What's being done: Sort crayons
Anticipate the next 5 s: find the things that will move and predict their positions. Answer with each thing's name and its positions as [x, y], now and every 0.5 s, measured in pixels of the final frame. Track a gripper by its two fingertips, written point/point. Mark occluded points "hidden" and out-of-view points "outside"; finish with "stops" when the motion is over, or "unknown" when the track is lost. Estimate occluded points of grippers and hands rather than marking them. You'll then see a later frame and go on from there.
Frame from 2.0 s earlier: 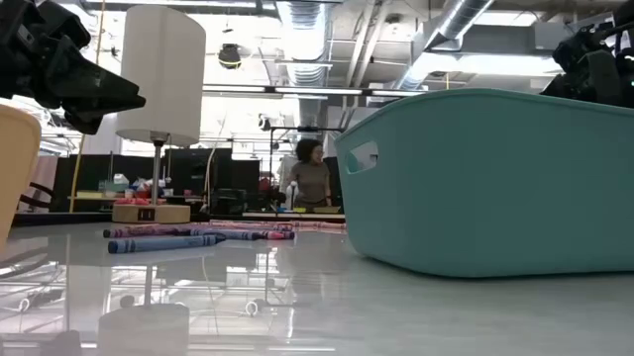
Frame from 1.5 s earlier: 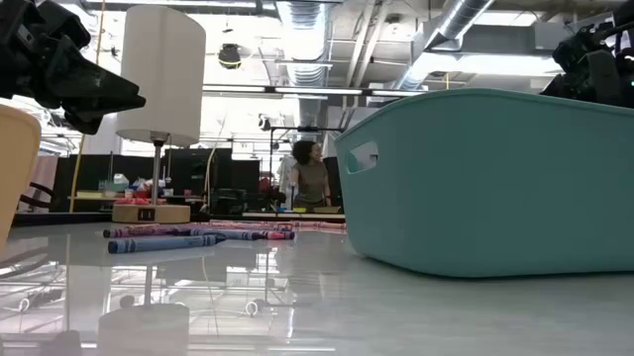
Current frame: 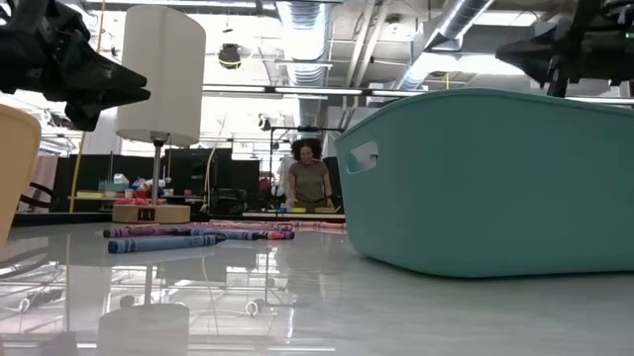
robot's left gripper: [148, 91]/[145, 81] [152, 74]/[152, 61] [152, 65]/[152, 50] [151, 47]/[149, 31] [151, 28]/[149, 11] [156, 25]/[158, 12] [162, 70]/[167, 59] [232, 84]/[236, 74] [232, 123]/[237, 115] [227, 112]/[231, 104] [227, 113]/[231, 105]
robot's right gripper: [490, 59]/[489, 66] [468, 19]/[470, 23] [400, 56]/[404, 56] [381, 131]/[386, 131] [357, 166]/[368, 166] [360, 186]/[369, 185] [360, 189]/[371, 188] [362, 190]/[371, 188] [371, 204]/[380, 203] [387, 222]/[397, 220] [395, 228]/[401, 226]

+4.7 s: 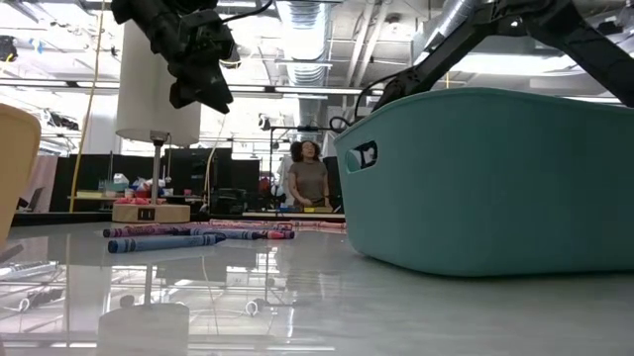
robot's right gripper: [392, 228]/[402, 226] [397, 228]/[399, 227] [388, 219]/[388, 219] [386, 172]/[386, 172] [450, 140]/[450, 140] [466, 180]/[466, 180] [450, 190]/[458, 188] [383, 153]/[391, 154] [379, 197]/[386, 197] [387, 207]/[395, 206] [400, 223]/[408, 221]

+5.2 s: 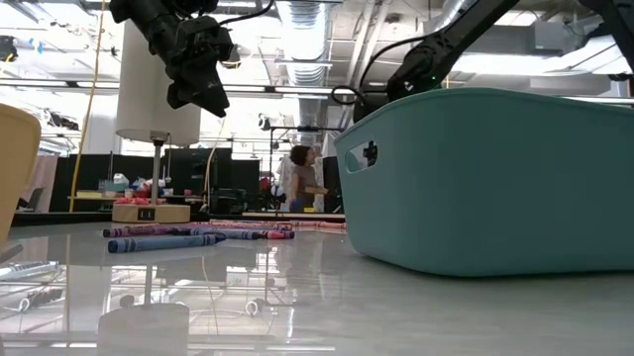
robot's right gripper: [398, 224]/[406, 223] [397, 231]/[406, 230] [405, 235]/[408, 235] [387, 218]/[388, 218] [404, 158]/[404, 158] [466, 190]/[466, 190] [470, 207]/[473, 207] [462, 200]/[467, 199] [399, 149]/[403, 150] [371, 138]/[374, 138] [376, 141]/[379, 142]

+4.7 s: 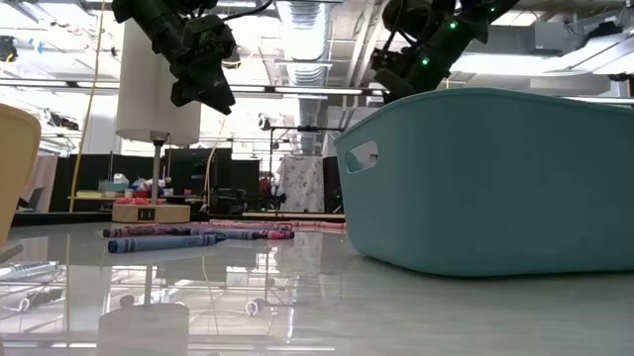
robot's right gripper: [373, 140]/[376, 140] [382, 160]/[386, 161] [392, 216]/[397, 217] [389, 224]/[402, 226] [391, 225]/[407, 226] [395, 238]/[409, 238] [402, 238]/[405, 238] [391, 221]/[392, 221] [400, 186]/[400, 186] [438, 162]/[439, 162] [469, 174]/[470, 174]

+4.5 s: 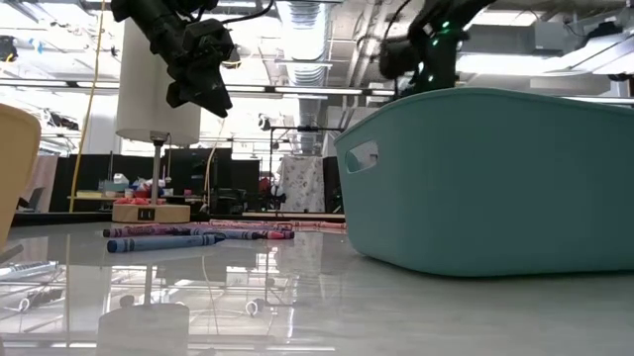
robot's right gripper: [438, 162]/[439, 162] [469, 174]/[470, 174] [465, 208]/[465, 208] [466, 216]/[467, 216] [457, 210]/[463, 209] [456, 205]/[468, 202] [389, 146]/[397, 147] [373, 169]/[379, 168] [365, 199]/[372, 198] [362, 210]/[368, 210] [366, 232]/[372, 230]

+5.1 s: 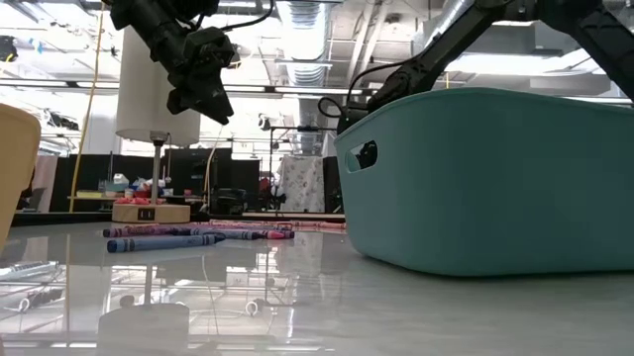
pink crayon: hidden hidden hidden hidden hidden [156, 80] [57, 64] [32, 61] [40, 71] [39, 76] hidden
robot's left gripper: [226, 123]/[231, 116] [226, 123]/[231, 116] [226, 123]/[231, 116] [224, 103]/[228, 94] [214, 66]/[217, 55] [216, 56]/[219, 45] [216, 56]/[220, 45] [216, 57]/[220, 46] [216, 59]/[220, 48] [221, 51]/[225, 41] [221, 52]/[225, 41]
robot's right gripper: [366, 234]/[372, 232] [375, 235]/[375, 235] [372, 214]/[372, 214] [341, 187]/[341, 187] [257, 137]/[257, 137] [168, 107]/[168, 107] [48, 89]/[49, 89] [29, 56]/[30, 56] [62, 90]/[62, 90] [63, 96]/[64, 97] outside

